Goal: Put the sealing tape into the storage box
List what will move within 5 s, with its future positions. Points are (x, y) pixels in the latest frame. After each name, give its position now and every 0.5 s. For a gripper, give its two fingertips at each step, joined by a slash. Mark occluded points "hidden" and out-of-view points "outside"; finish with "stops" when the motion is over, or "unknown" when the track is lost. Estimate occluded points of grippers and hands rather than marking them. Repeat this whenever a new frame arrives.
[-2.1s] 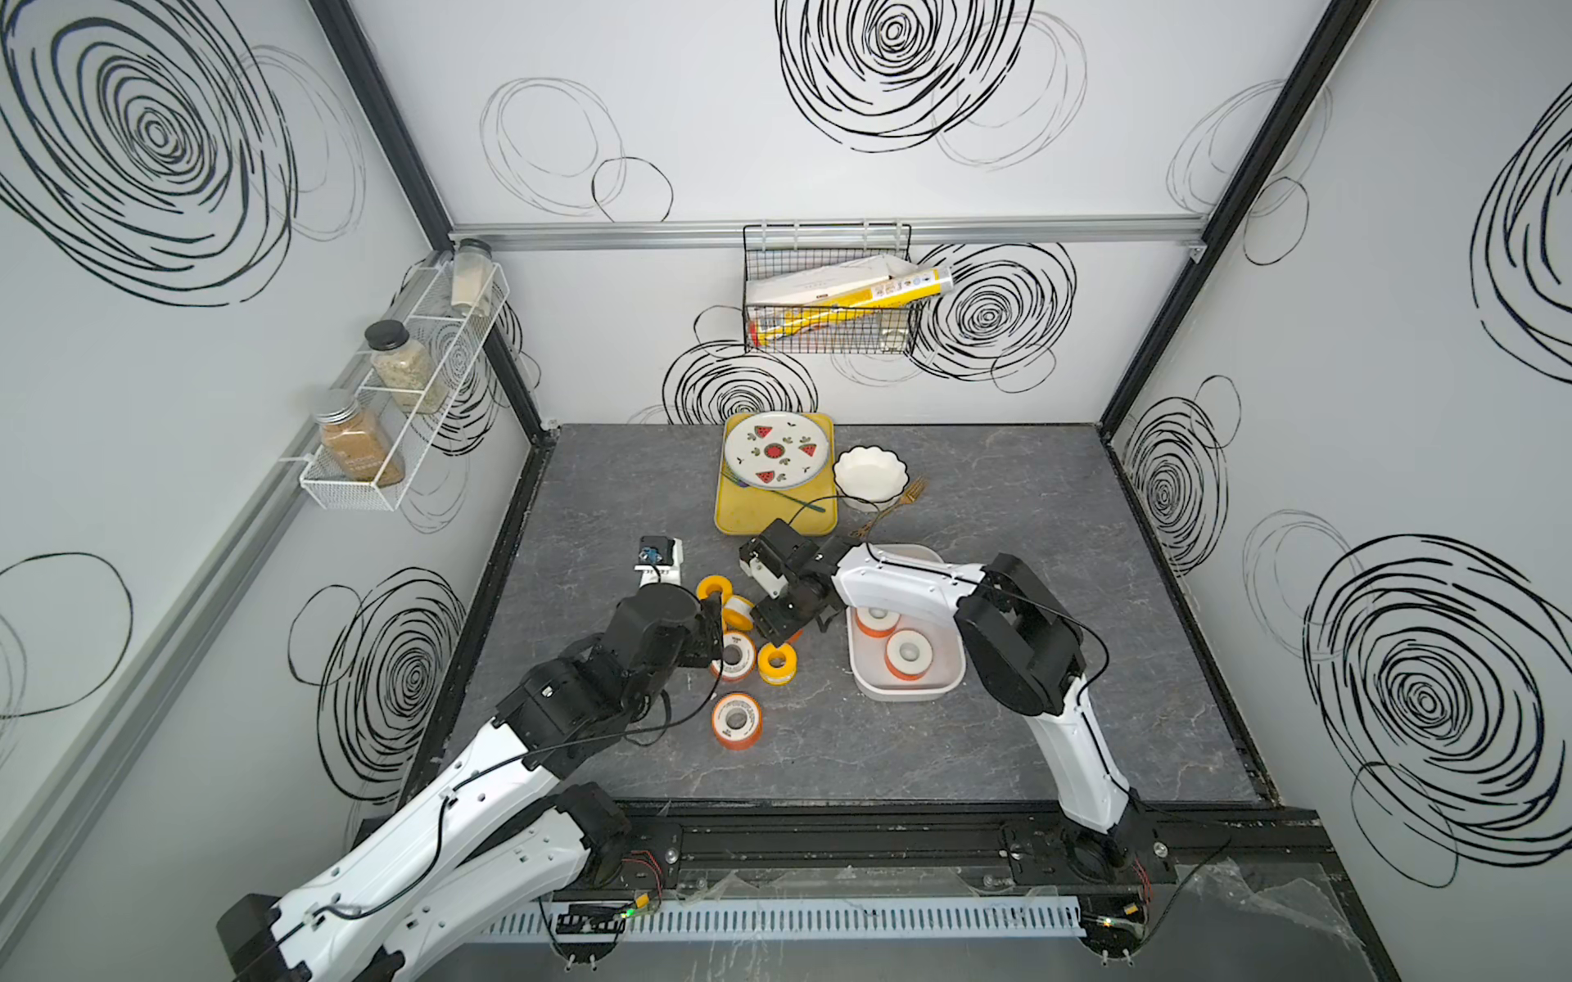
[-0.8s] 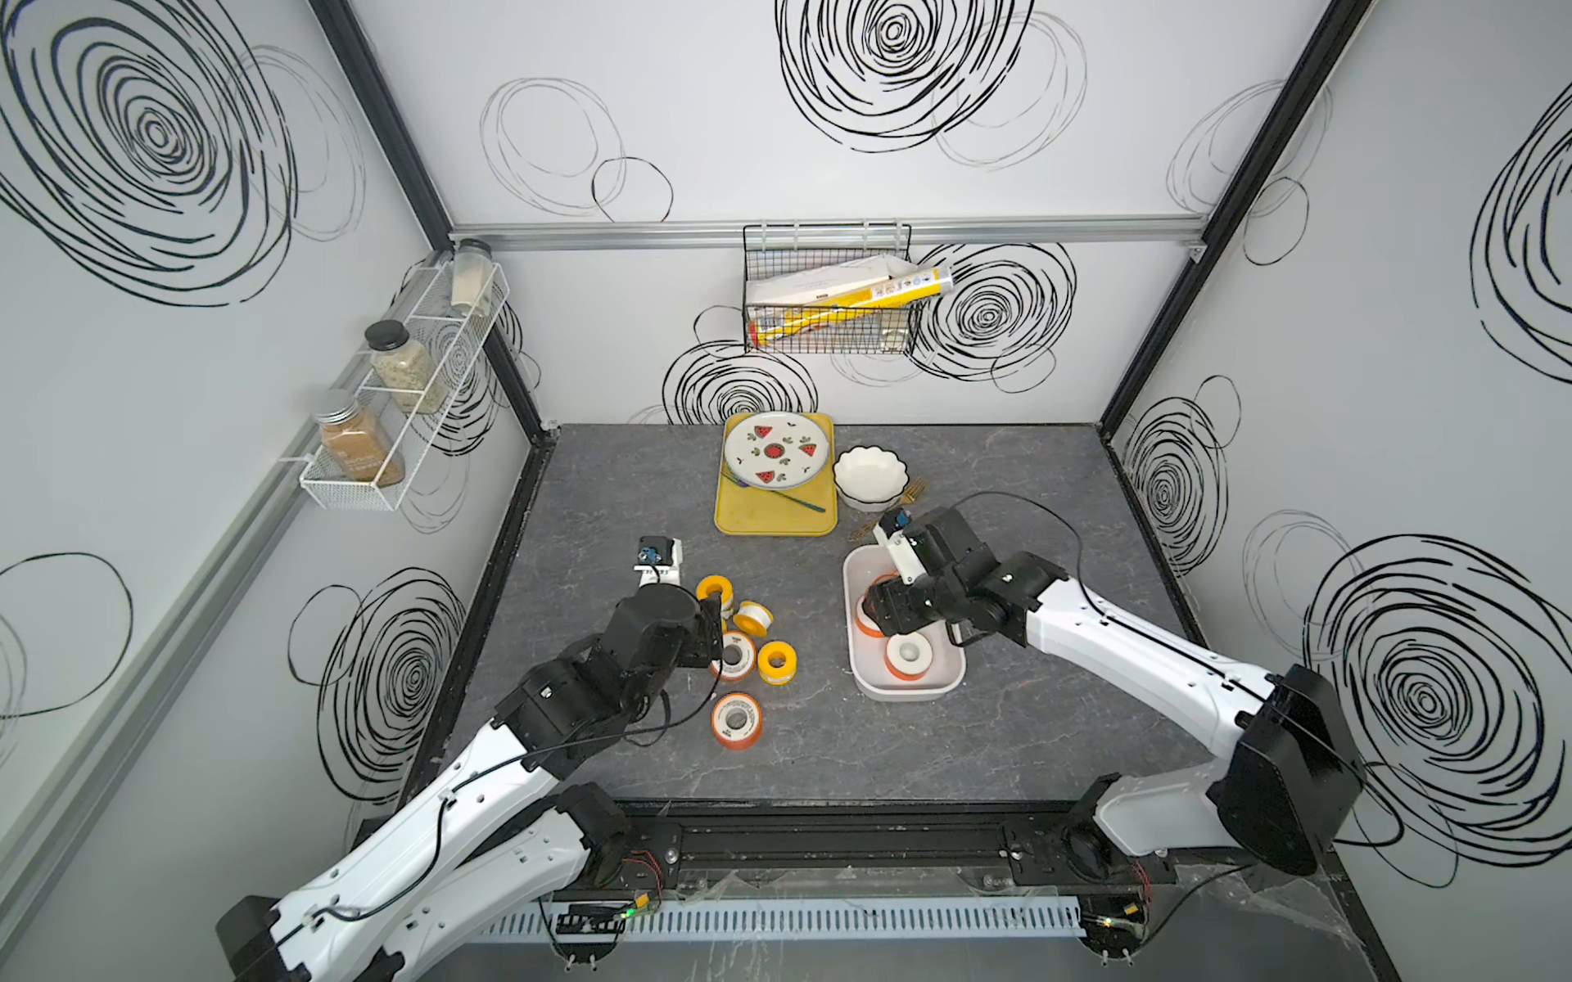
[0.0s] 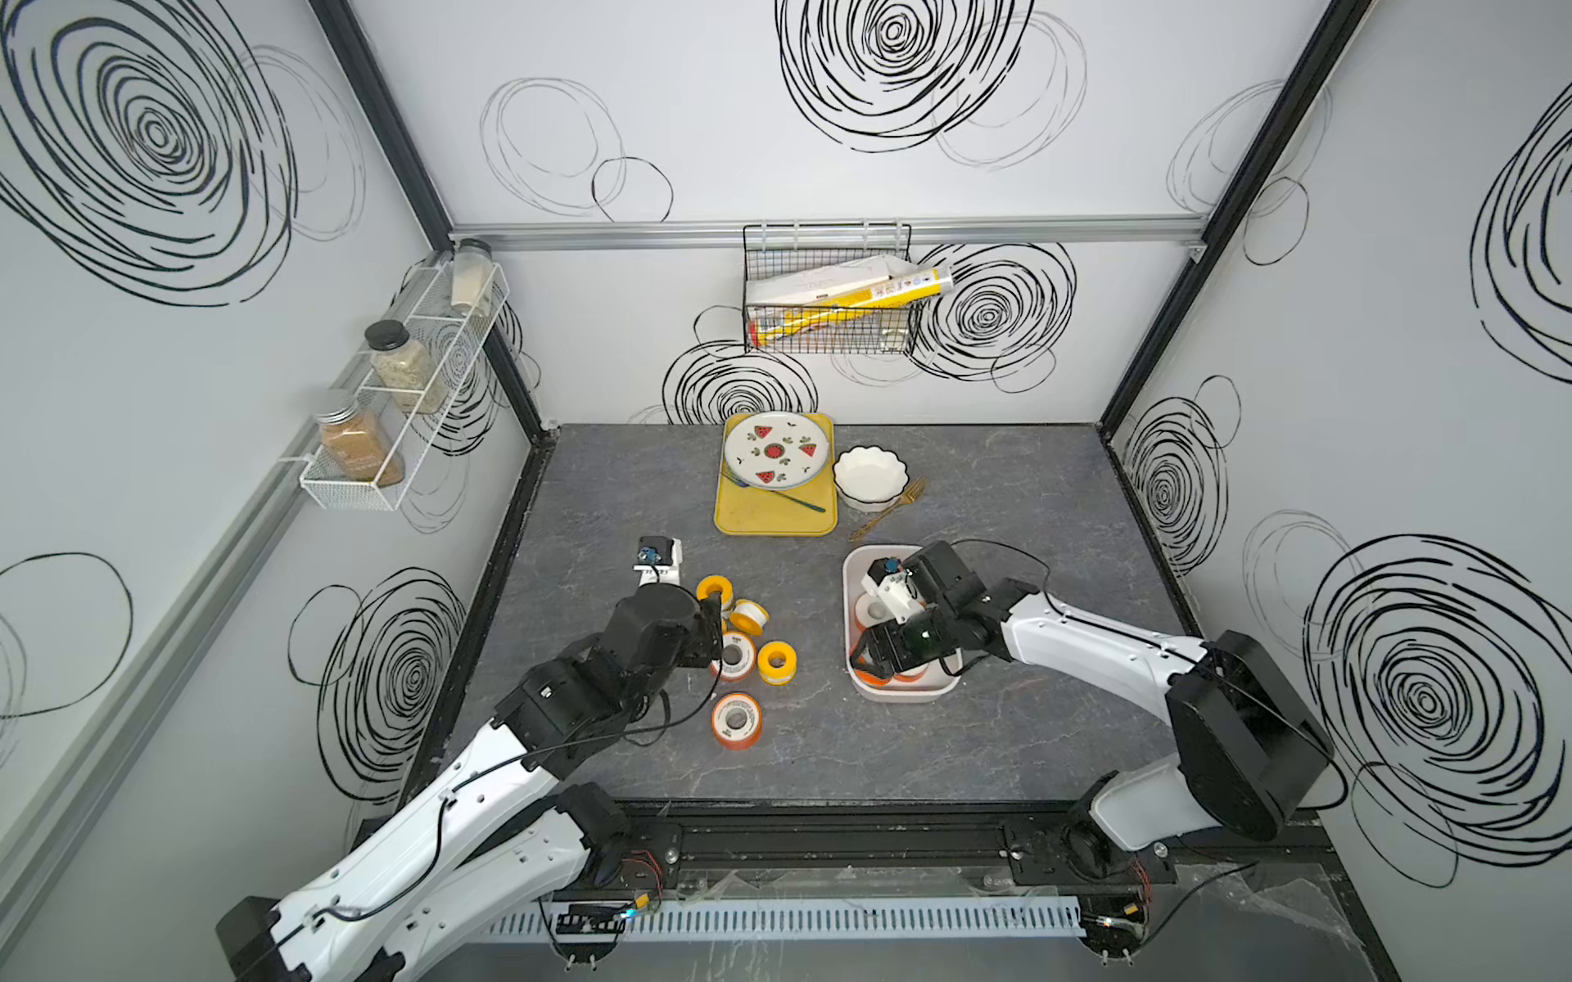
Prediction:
robot's left gripper: (666, 600)/(719, 601) (667, 600)/(720, 602) (668, 601)/(722, 602) (668, 601)/(722, 602) (668, 601)/(722, 603) (667, 601)/(723, 603) (668, 601)/(724, 603) (668, 601)/(724, 603) (668, 602)/(725, 604) (681, 614)/(741, 614) (705, 646)/(767, 646)
robot's right gripper: (853, 662)/(884, 651) (856, 662)/(888, 651) (866, 644)/(901, 632) (858, 648)/(891, 636) (861, 656)/(894, 643) (856, 661)/(895, 644) (860, 658)/(898, 642) (882, 601)/(921, 586) (945, 601)/(1000, 596) (967, 599)/(1030, 602) (993, 600)/(1054, 611)

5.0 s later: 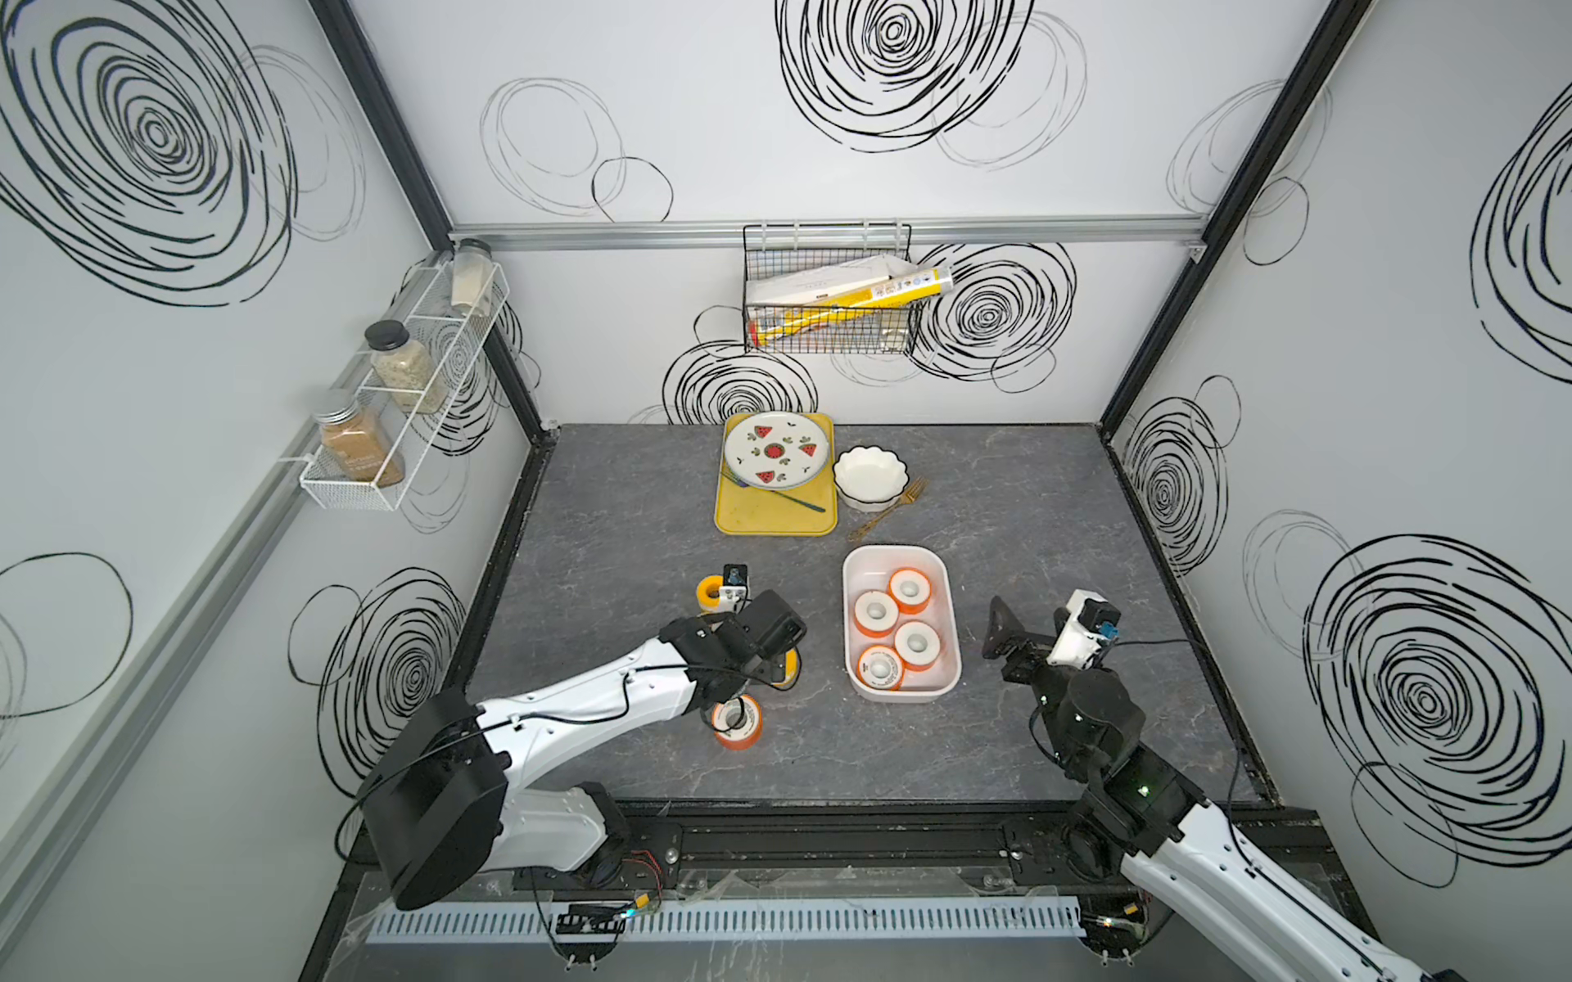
robot's left gripper: (705, 646)/(767, 646) (702, 662)/(758, 663) (704, 666)/(759, 668) (701, 665)/(755, 668) (704, 655)/(754, 657) (708, 649)/(755, 651) (736, 623)/(785, 625) (832, 586)/(879, 594) (887, 572)/(933, 582) stops

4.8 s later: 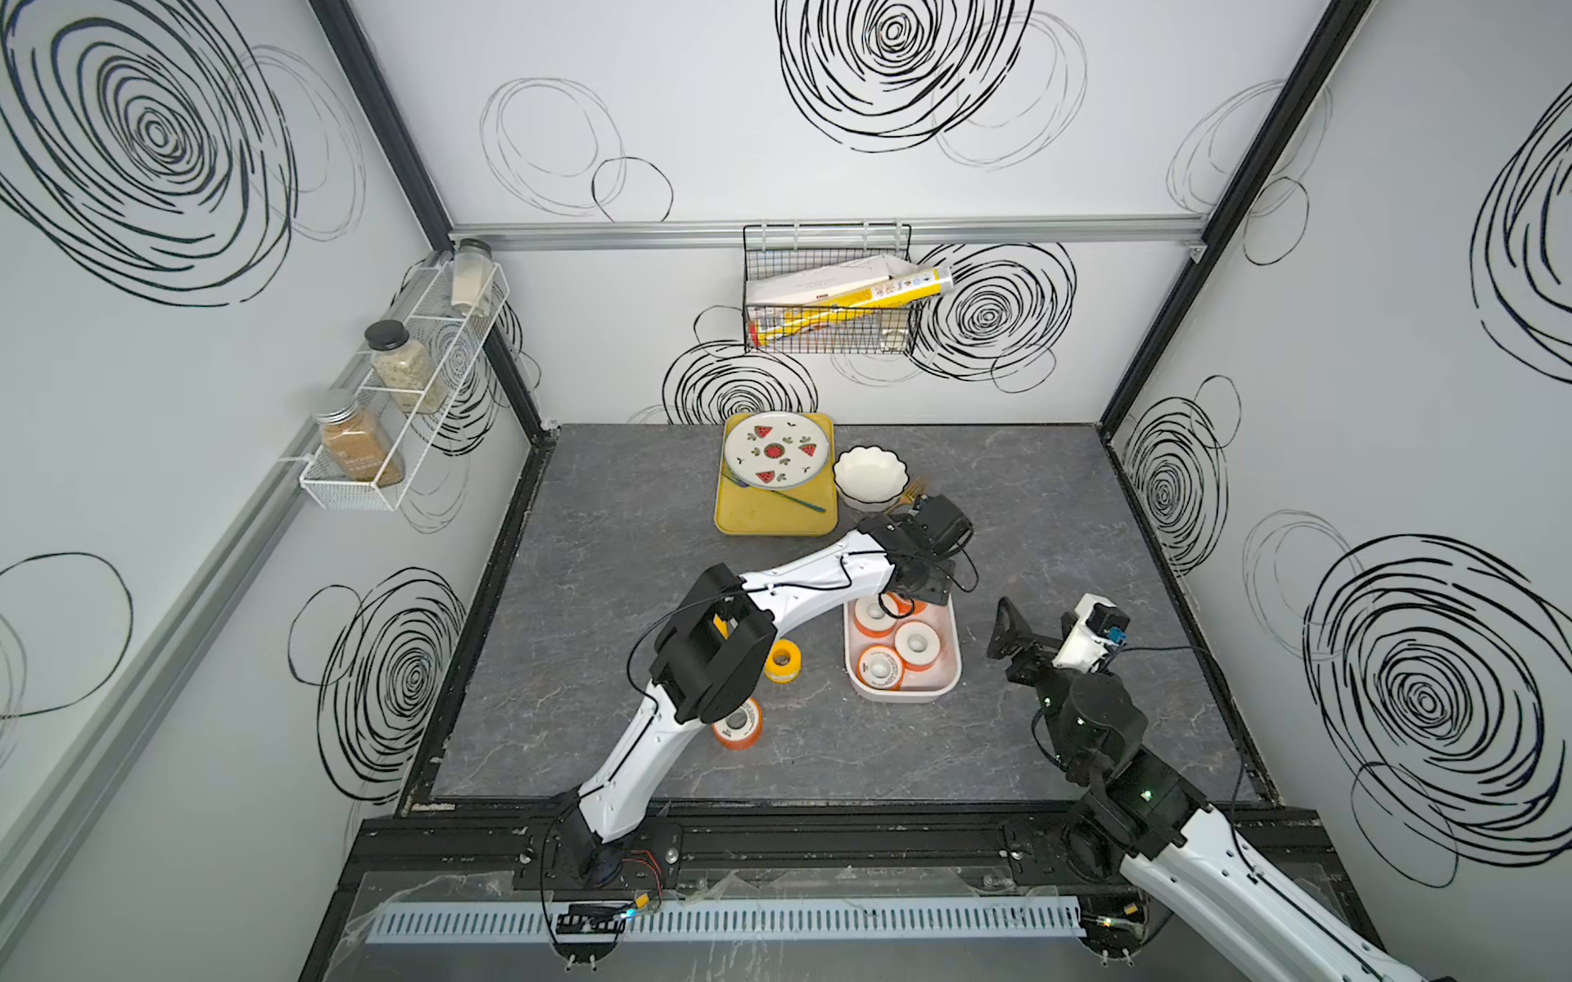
robot's left gripper: (898, 576)/(942, 587) (891, 567)/(949, 582) (885, 572)/(922, 583) (887, 609)/(895, 611) (903, 626)/(906, 627) (917, 619)/(921, 620) (924, 607)/(928, 608) (924, 599)/(930, 601) (909, 586)/(923, 591) (761, 568)/(800, 573) (657, 596)/(709, 594)
robot's right gripper: (1001, 601)/(1061, 615) (1001, 601)/(1061, 615) (1001, 600)/(1062, 615) (1002, 600)/(1062, 615) (1003, 600)/(1063, 615) (1003, 600)/(1063, 615) (1004, 601)/(1064, 616) (1004, 601)/(1064, 616) (1004, 600)/(1064, 616) (1003, 603)/(1063, 617) (919, 571)/(974, 567)

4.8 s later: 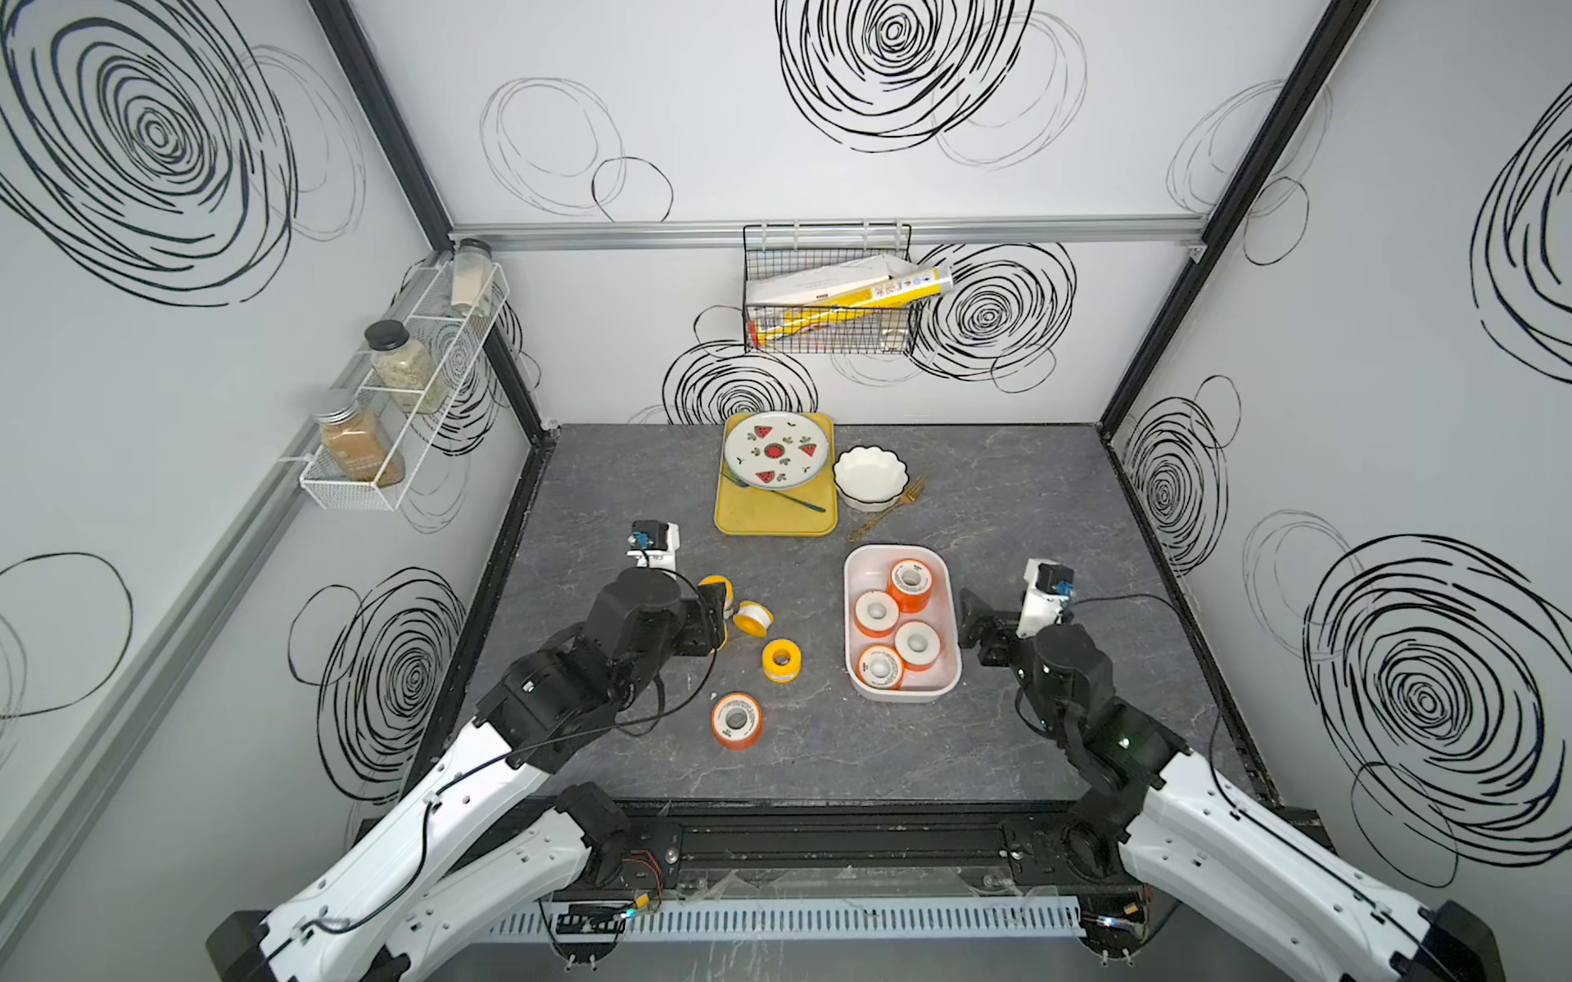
orange and white tape roll: (737, 719) (737, 719) (737, 719) (737, 719) (737, 719) (737, 719) (748, 715) (829, 641) (886, 601) stops
robot's left gripper: (674, 588)/(724, 588) (642, 597)/(696, 594) stops
robot's right gripper: (961, 592)/(1020, 595) (826, 600)/(876, 577) (746, 690)/(789, 649) (717, 737)/(758, 686) (715, 746)/(750, 694) (719, 735)/(746, 696) (735, 732)/(763, 693) (807, 650)/(842, 622) (876, 598)/(914, 585) (866, 610)/(903, 597) (858, 603)/(895, 589)

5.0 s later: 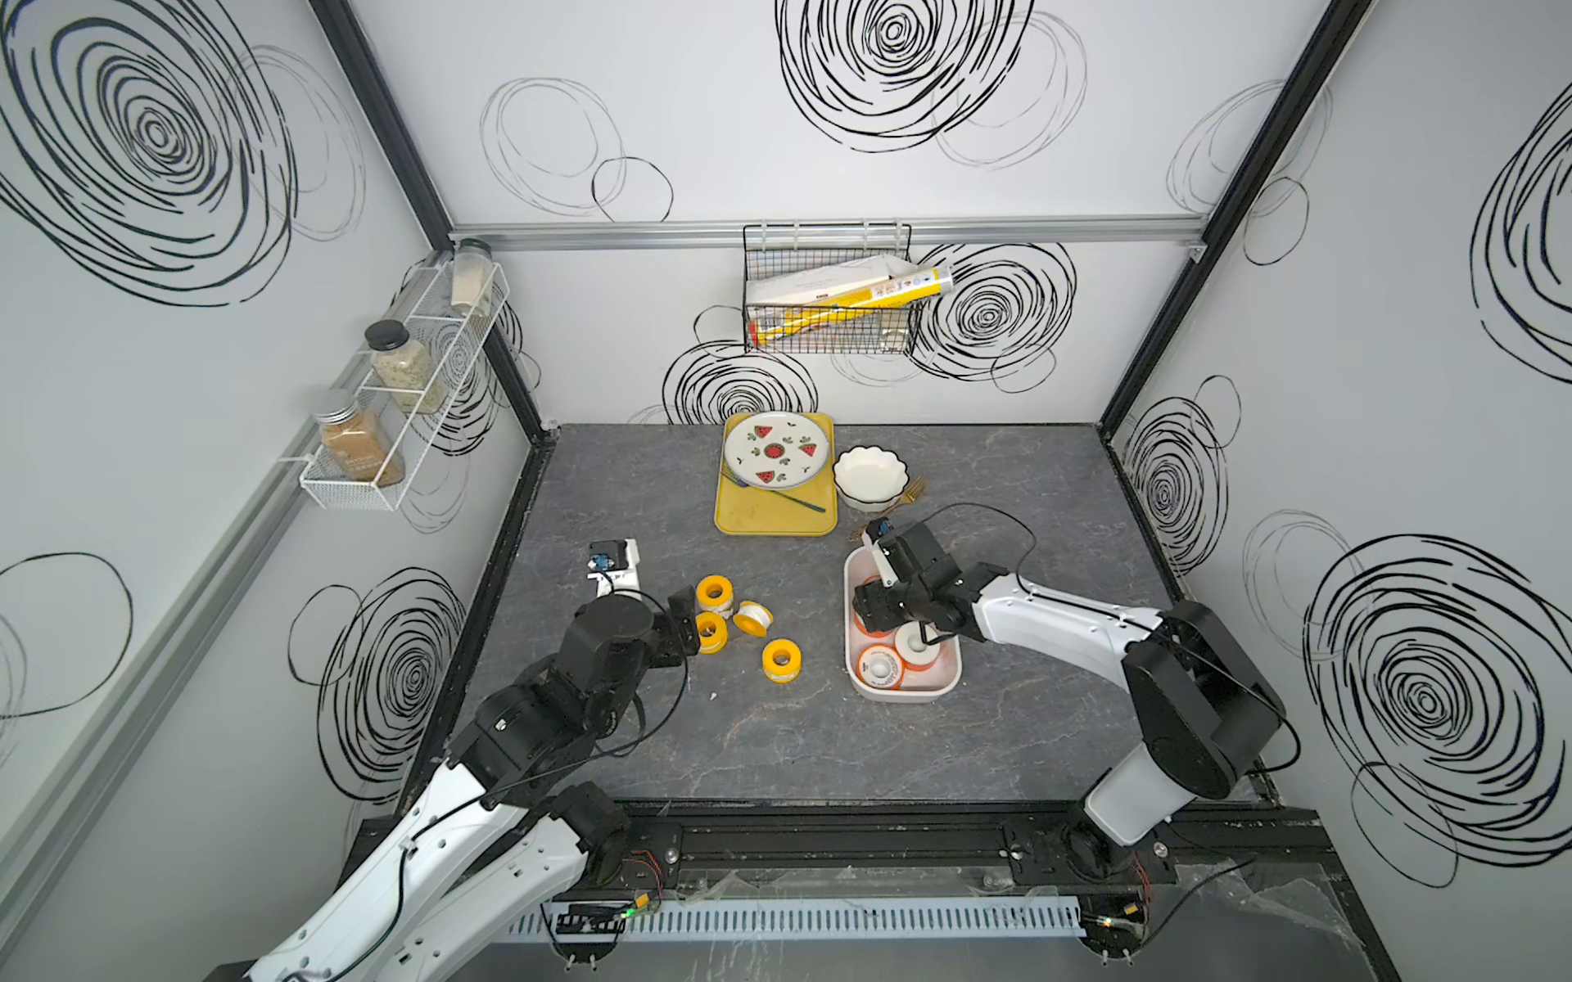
robot's left gripper: (631, 598)/(692, 591) (632, 598)/(693, 591) (632, 598)/(693, 591) (632, 598)/(693, 592) (632, 598)/(693, 592) (633, 598)/(694, 592) (634, 598)/(695, 592) (636, 599)/(698, 593) (656, 605)/(719, 602) (698, 619)/(760, 606) (713, 624)/(773, 608)
robot's right gripper: (857, 602)/(894, 589) (851, 601)/(894, 586) (865, 591)/(890, 581) (883, 629)/(884, 629) (882, 635)/(883, 635) (884, 632)/(885, 631) (881, 627)/(882, 626) (903, 619)/(906, 617) (935, 617)/(968, 610) (947, 618)/(993, 614) (952, 616)/(998, 613)

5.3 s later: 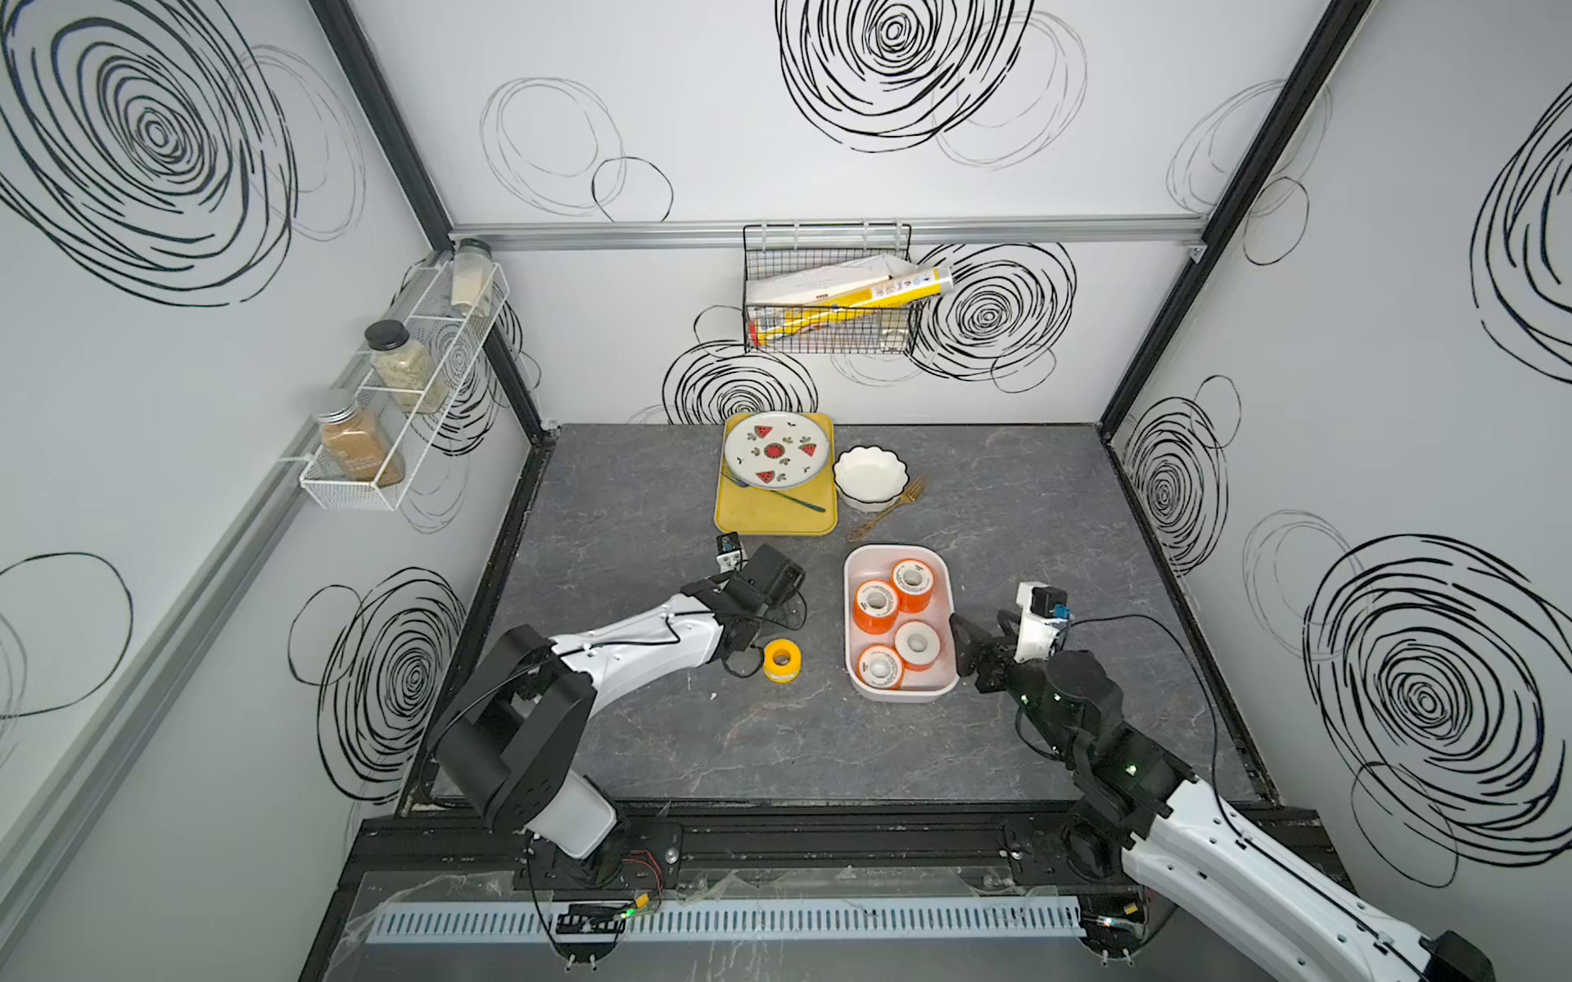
robot's left gripper: (724, 619)/(783, 603) (723, 618)/(775, 604) (724, 624)/(766, 613) (726, 621)/(758, 615) (732, 612)/(752, 608) (745, 593)/(763, 589) (831, 617)/(848, 620) (901, 643)/(917, 647) (933, 641)/(949, 646) (929, 640)/(946, 644) (911, 633)/(950, 641)
robot's right gripper: (951, 617)/(997, 614) (948, 620)/(994, 617) (949, 620)/(995, 616) (950, 619)/(996, 615) (950, 618)/(996, 615) (950, 618)/(996, 615) (958, 615)/(1004, 615) (984, 612)/(1027, 620) stops

